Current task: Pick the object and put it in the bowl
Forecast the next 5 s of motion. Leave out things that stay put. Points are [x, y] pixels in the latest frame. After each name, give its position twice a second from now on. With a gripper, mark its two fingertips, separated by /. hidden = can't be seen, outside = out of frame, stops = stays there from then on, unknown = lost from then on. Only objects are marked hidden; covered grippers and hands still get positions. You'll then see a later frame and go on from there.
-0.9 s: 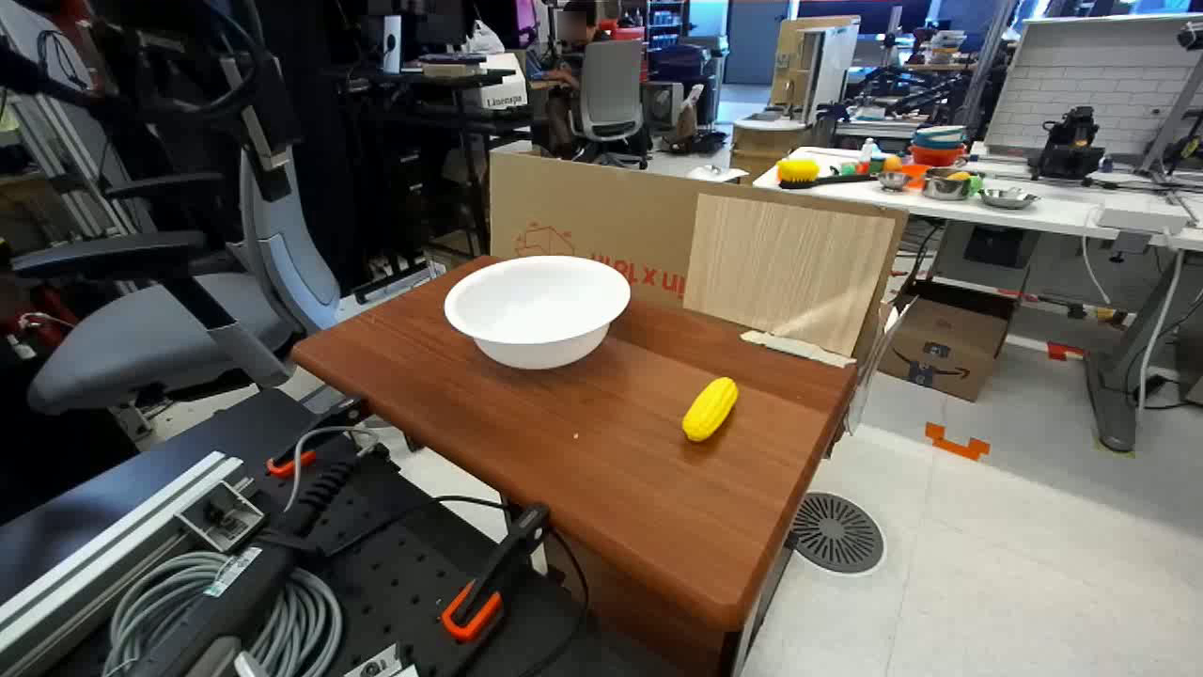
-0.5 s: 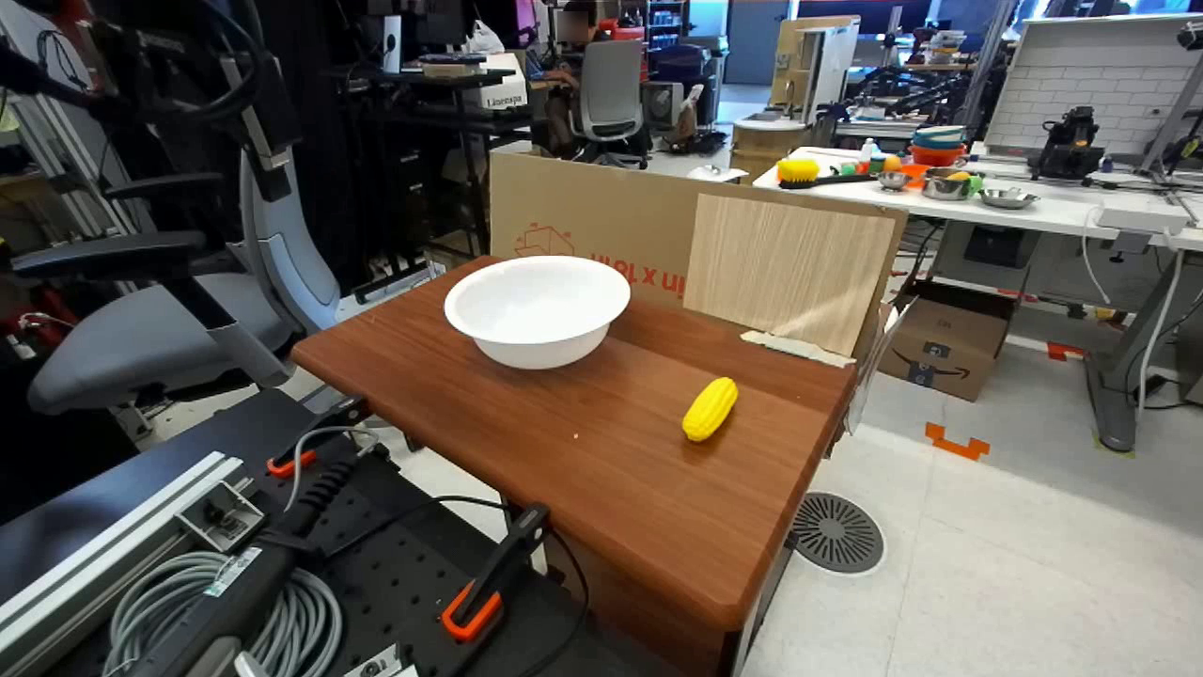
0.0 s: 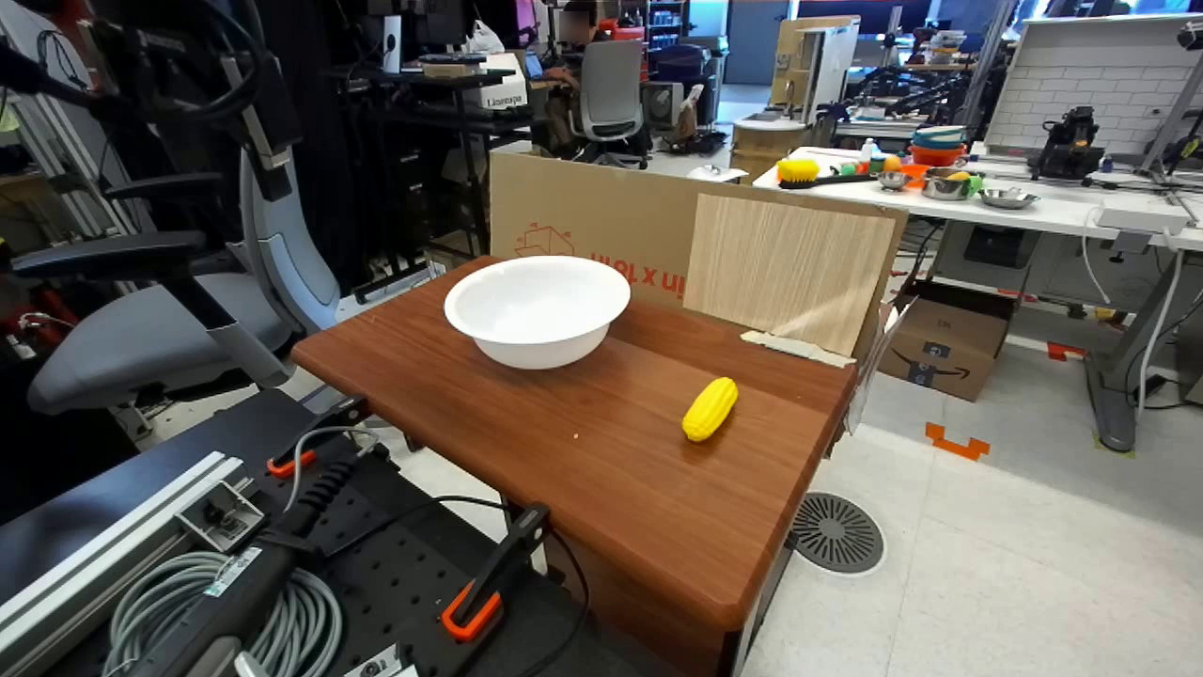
yellow toy corn cob: [709, 408] [709, 408] [709, 408] [709, 408] [709, 408] [709, 408] [709, 408] [709, 408] [710, 408] [705, 396] [677, 334]
gripper: [277, 193]/[196, 168] [359, 182]/[287, 153] [507, 214]/[440, 178] [633, 248]/[568, 202] [717, 324]/[658, 265] [754, 375]/[696, 307] [712, 364]/[667, 302] [721, 416]/[680, 349] [729, 433]/[688, 364] [719, 453]/[686, 397] [708, 403]/[693, 382]

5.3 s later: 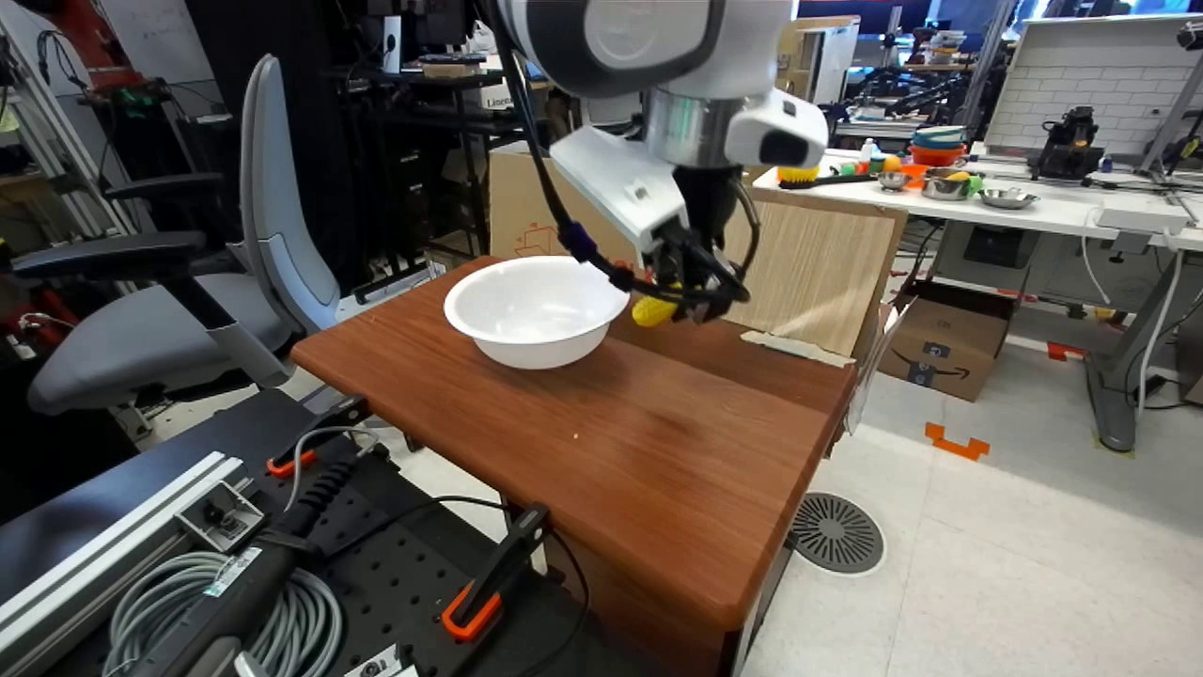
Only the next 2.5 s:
yellow toy corn cob: [662, 301] [517, 209] [515, 258] [543, 312] [559, 333] [560, 333]
gripper: [679, 325]/[664, 310] [535, 221]/[519, 212] [540, 277]/[527, 266] [555, 333]/[541, 320] [580, 323]/[543, 293] unknown

